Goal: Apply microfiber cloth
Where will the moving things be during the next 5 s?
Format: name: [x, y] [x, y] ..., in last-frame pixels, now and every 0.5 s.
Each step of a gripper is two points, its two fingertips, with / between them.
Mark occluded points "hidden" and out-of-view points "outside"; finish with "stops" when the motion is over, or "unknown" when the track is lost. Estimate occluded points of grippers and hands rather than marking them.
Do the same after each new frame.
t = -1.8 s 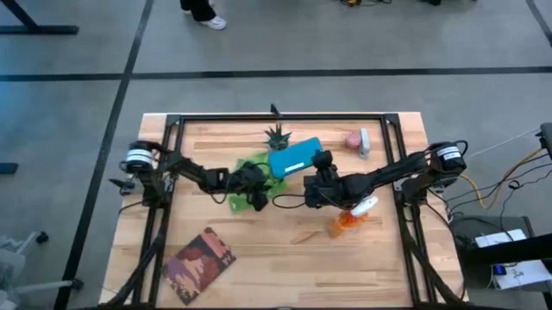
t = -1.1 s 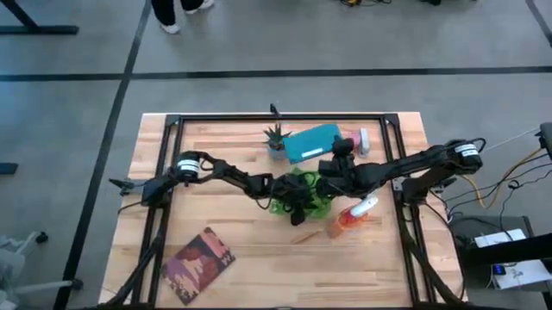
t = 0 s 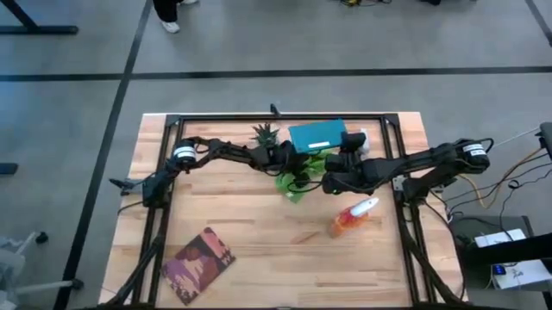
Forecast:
teal tablet: [318, 136] [310, 158] [295, 176] [277, 184] [274, 188] [272, 192] [269, 195] [275, 194] [277, 191] [276, 186] [274, 185]
green microfiber cloth: [304, 174] [273, 183] [255, 183] [258, 187] [252, 189] [247, 191] [241, 194] [242, 198] [253, 203] [256, 207] [253, 209]
left gripper: [310, 163]/[310, 158] [278, 183]/[277, 179] [257, 186]/[256, 183] [261, 182]/[260, 178] [260, 185]/[259, 182] [259, 189]/[258, 185] [258, 193]/[257, 189] [258, 201]/[257, 197] [271, 205]/[270, 201] [274, 210]/[273, 207] [270, 210]/[270, 207]
right gripper: [338, 142]/[339, 146] [328, 160]/[329, 164] [304, 176]/[305, 179] [285, 185]/[287, 189] [283, 188]/[285, 191] [280, 190]/[282, 194] [278, 193]/[279, 196] [281, 192]/[283, 195] stops

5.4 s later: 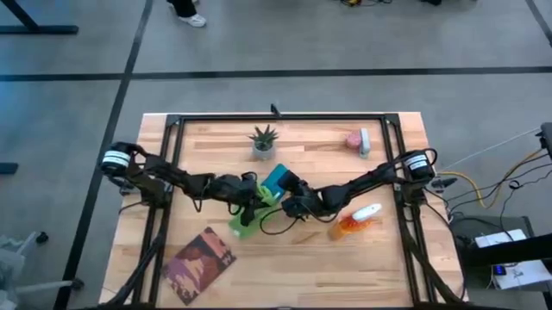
teal tablet: [273, 187] [273, 191] [273, 194] [267, 206] [268, 204] [268, 203] [268, 202] [275, 195] [283, 178] [285, 167] [290, 162]
green microfiber cloth: [254, 210] [249, 205] [256, 195] [260, 183] [255, 187] [259, 186] [256, 186] [255, 191] [249, 199] [256, 199] [278, 198]
left gripper: [270, 206]/[269, 202] [265, 197]/[264, 193] [271, 186]/[270, 182] [273, 171]/[271, 167] [273, 180]/[271, 177] [274, 189]/[273, 184] [272, 179]/[270, 176] [273, 195]/[273, 191] [267, 201]/[266, 197] [275, 199]/[274, 194] [295, 198]/[294, 192]
right gripper: [280, 189]/[282, 192] [279, 190]/[281, 193] [279, 191]/[280, 195] [277, 200]/[279, 203] [279, 199]/[280, 202] [278, 197]/[279, 201] [278, 196]/[279, 200] [280, 190]/[282, 194] [290, 177]/[292, 180] [299, 165]/[301, 169] [306, 162]/[307, 166]

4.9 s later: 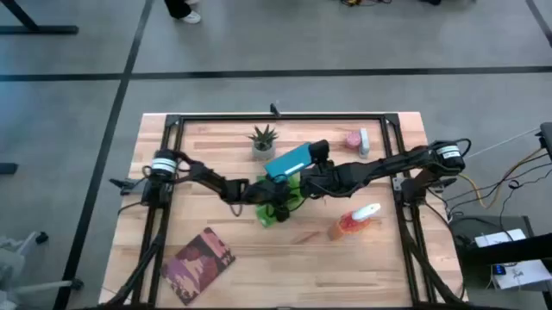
teal tablet: [290, 162] [290, 164] [290, 166] [282, 169] [269, 173] [256, 177] [256, 176] [254, 177] [248, 183] [243, 188] [239, 193]
left gripper: [297, 197]/[296, 193] [288, 199]/[286, 190] [279, 202]/[276, 186] [273, 203]/[269, 184] [269, 203]/[263, 181] [265, 204]/[258, 178] [263, 197]/[259, 183] [259, 193]/[258, 188] [249, 199]/[248, 195] [238, 206]/[237, 203] [230, 212]/[229, 209]
right gripper: [306, 162]/[307, 165] [304, 164]/[305, 167] [302, 166]/[302, 170] [295, 169]/[295, 173] [285, 173]/[284, 177] [274, 177]/[273, 181] [273, 174]/[274, 185] [272, 173]/[274, 189] [272, 178]/[273, 196] [272, 184]/[271, 202] [272, 190]/[270, 207]

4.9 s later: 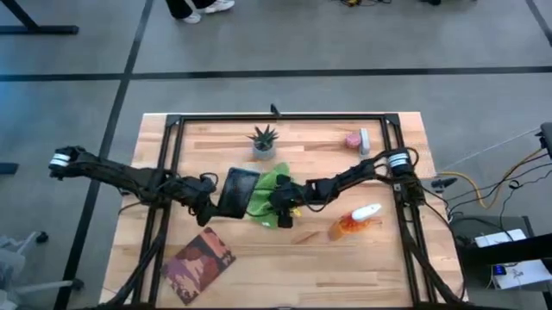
teal tablet: [238, 193] [240, 193] [247, 192] [253, 191] [255, 191] [258, 190] [259, 188] stops
green microfiber cloth: [270, 195] [275, 195] [273, 195] [268, 195] [267, 194] [268, 194] [275, 196] [282, 195] [285, 196] [285, 197] [279, 195]
left gripper: [229, 212]/[229, 209] [232, 213]/[231, 210] [239, 214]/[238, 212] [246, 212]/[245, 210] [248, 212]/[247, 209] [250, 211]/[249, 208] [249, 208]/[249, 204] stops
right gripper: [272, 189]/[270, 208] [272, 195]/[272, 204] [266, 196]/[266, 201] [255, 197]/[255, 201] [253, 197]/[253, 201] [254, 198]/[254, 203] [263, 200]/[262, 204] [274, 196]/[271, 201] [282, 192]/[277, 206] [281, 196]/[279, 206] [276, 195]/[274, 199]

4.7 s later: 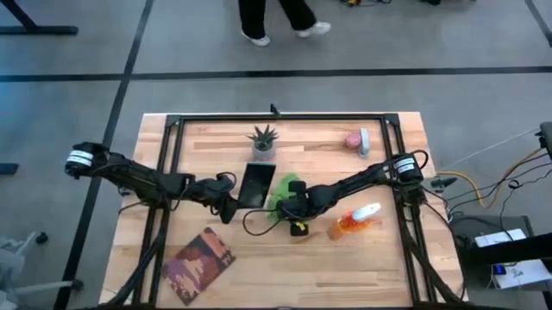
teal tablet: [256, 186] [258, 185] [260, 185] [261, 184] [262, 182] [262, 181] [262, 181] [264, 180] [266, 183] [267, 187] [266, 197]
green microfiber cloth: [285, 197] [274, 193] [262, 189] [264, 176] [274, 158] [277, 146] [263, 166] [267, 166] [266, 179] [267, 180] [266, 175]
right gripper: [280, 200]/[279, 204] [272, 192]/[271, 196] [264, 185]/[262, 188] [267, 174]/[265, 177] [278, 162]/[275, 165] [280, 153]/[278, 156] [261, 181]/[259, 183] [265, 177]/[262, 179] [261, 184]/[258, 187] [264, 183]/[262, 186] [266, 181]/[264, 183]

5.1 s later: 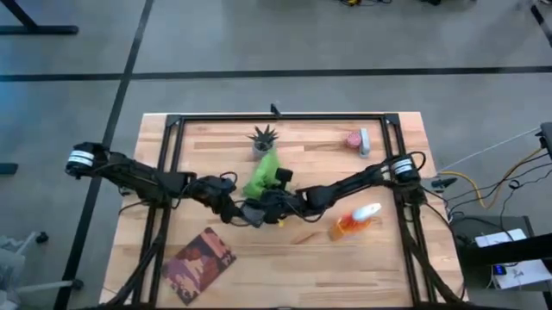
green microfiber cloth: [263, 177] [263, 192] [270, 193] [264, 199] [269, 187] [270, 187] [265, 191] [270, 184] [275, 192] [273, 188] [273, 171]
right gripper: [263, 183]/[260, 186] [261, 199]/[259, 201] [268, 195]/[266, 198] [260, 203]/[258, 205] [267, 189]/[264, 191] [267, 191]/[264, 193] [259, 194]/[256, 197] [265, 183]/[262, 186] [270, 193]/[268, 196] [267, 190]/[264, 193] [267, 168]/[265, 171]

